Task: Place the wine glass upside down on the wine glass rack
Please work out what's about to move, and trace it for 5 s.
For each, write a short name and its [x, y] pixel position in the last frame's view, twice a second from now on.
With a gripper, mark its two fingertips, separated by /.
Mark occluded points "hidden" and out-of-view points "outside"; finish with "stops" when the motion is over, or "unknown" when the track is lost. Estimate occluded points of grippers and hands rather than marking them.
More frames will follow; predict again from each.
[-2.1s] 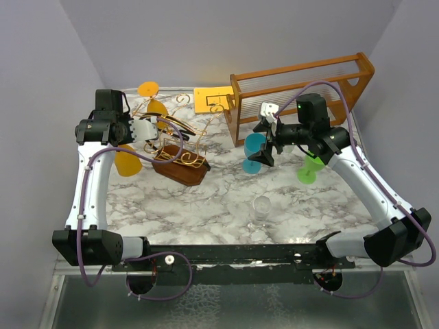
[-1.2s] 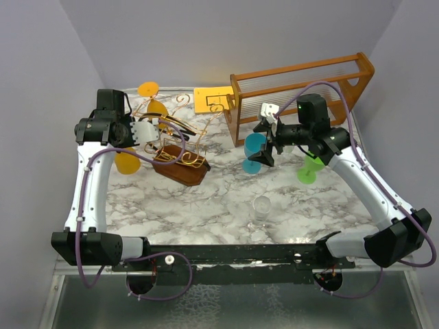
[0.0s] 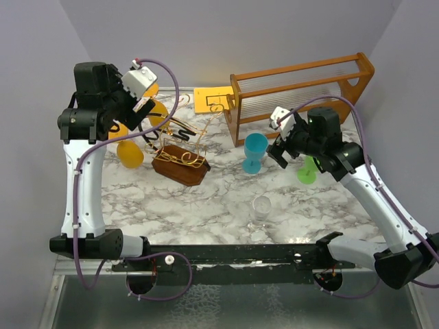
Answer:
blue wine glass: [254, 152] [254, 152] [254, 152] [254, 152] [254, 152] [254, 152] [254, 152] [254, 152] [254, 151] [255, 148] [259, 131]
robot's left gripper: [115, 90]/[139, 113] [119, 85]/[146, 103] [122, 80]/[148, 98] [125, 81]/[150, 99] [125, 81]/[150, 99] [125, 82]/[150, 100] [126, 82]/[151, 101] [127, 82]/[151, 101] [127, 81]/[151, 101] [128, 82]/[152, 100] [143, 67]/[168, 81]
robot's right gripper: [268, 153]/[284, 130] [276, 141]/[291, 128] [286, 130]/[301, 121] [269, 130]/[280, 120] [258, 139]/[266, 131] [257, 139]/[262, 134] [257, 141]/[262, 134] [258, 139]/[264, 132] [259, 142]/[263, 138] [255, 138]/[256, 137] [274, 115]/[275, 114]

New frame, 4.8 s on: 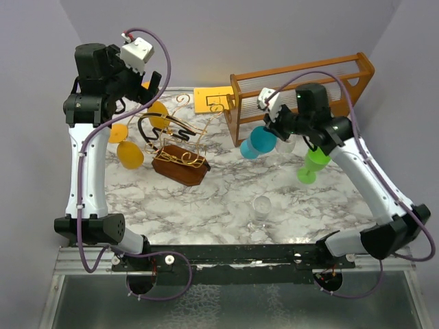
blue wine glass: [259, 143] [259, 112] [241, 100] [240, 99] [221, 88] [186, 67] [159, 51] [170, 79] [176, 101] [179, 113] [181, 116]
robot's left gripper: [132, 72]/[158, 89] [169, 74]/[187, 81] [199, 97]/[209, 102] [211, 105]/[214, 107] [212, 107]/[212, 107] [162, 66]/[163, 66] [127, 46]/[128, 47] [156, 63]/[156, 63] [164, 83]/[165, 83] [167, 89]/[168, 90] [171, 91]/[171, 92]
robot's right gripper: [263, 129]/[264, 127] [271, 96]/[272, 95] [255, 84]/[256, 82] [254, 82]/[255, 80] [246, 95]/[258, 75] [258, 103]/[279, 77] [255, 135]/[269, 109] [255, 139]/[268, 111] stops

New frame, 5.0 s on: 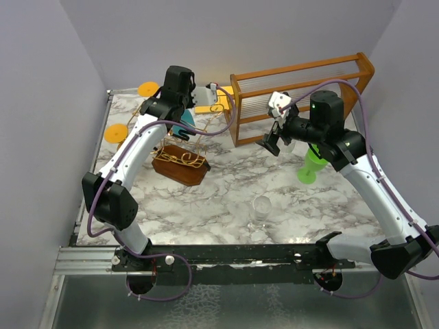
blue wine glass: [181, 116] [180, 118] [183, 120] [187, 121] [190, 113] [186, 118] [186, 118] [186, 119] [186, 119] [186, 119] [185, 116]
robot's left gripper: [171, 91]/[171, 92] [172, 95]/[172, 95] [175, 96]/[176, 97] [183, 97]/[183, 98] [179, 89]/[180, 90] [176, 94]/[176, 95] [175, 96]/[176, 97] [175, 98]/[176, 100] [175, 99]/[175, 99] [174, 98]/[175, 99] [173, 96]/[173, 97]

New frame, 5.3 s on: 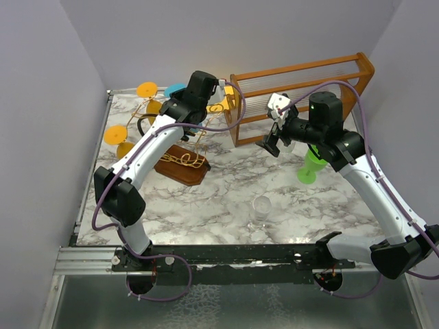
green wine glass: [314, 162] [314, 162] [314, 162] [314, 162] [314, 162] [314, 162] [314, 162] [314, 162] [317, 159] [334, 134] [320, 106]
robot's left gripper: [172, 95]/[173, 96] [173, 102]/[174, 103] [172, 101]/[174, 106] [173, 101]/[177, 109] [181, 101]/[187, 112] [188, 97]/[204, 118] [180, 104]/[200, 126] [172, 106]/[194, 124] [166, 105]/[188, 123] [156, 99]/[181, 114] [161, 94]/[186, 106]
robot's right gripper: [255, 142]/[268, 115] [255, 143]/[267, 116] [255, 143]/[267, 116] [255, 143]/[267, 116] [259, 143]/[273, 117] [306, 125]/[332, 112] [319, 140]/[338, 134] [324, 154]/[332, 151] [324, 155]/[326, 154] [352, 129]/[354, 128] [337, 90]/[339, 89]

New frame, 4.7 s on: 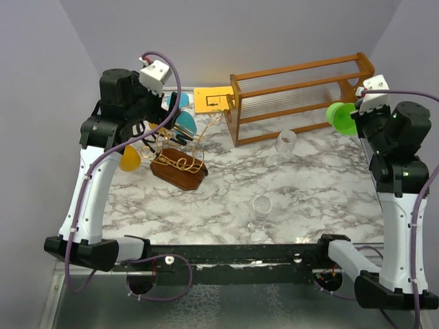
green wine glass: [344, 119] [305, 99] [277, 88] [267, 89] [265, 93] [263, 97] [236, 86] [209, 87] [192, 110] [180, 144] [168, 171]
robot's left gripper: [154, 97]/[180, 111] [172, 94]/[195, 104] [209, 91]/[226, 100] [226, 98]/[235, 101] [233, 101]/[236, 102] [232, 100]/[233, 100] [205, 89]/[205, 89] [172, 82]/[172, 82] [158, 95]/[158, 96] [149, 122]/[150, 122] [146, 147]/[146, 147]
robot's right gripper: [358, 109]/[360, 108] [321, 87]/[323, 86] [296, 75]/[297, 73] [285, 75]/[286, 74] [283, 80]/[284, 79] [281, 85]/[284, 81] [277, 102]/[293, 78] [271, 133]/[285, 110] [271, 147]/[284, 124] stops

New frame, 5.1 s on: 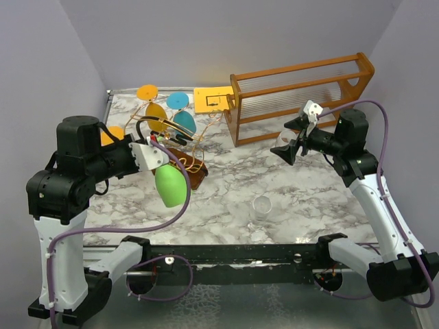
green wine glass: [167, 175] [147, 175] [142, 165] [144, 160] [151, 159] [157, 161] [159, 163] [157, 166] [154, 169] [150, 171] [149, 171]
robot's left gripper: [145, 148]/[145, 149] [127, 154]/[127, 155] [120, 144]/[120, 145] [127, 137]/[127, 137] [135, 135]/[136, 136] [142, 137]/[143, 138] [144, 140]/[145, 141] [141, 144]/[141, 145] [138, 147]/[138, 147] [133, 147]/[133, 147] [133, 148]/[133, 149]

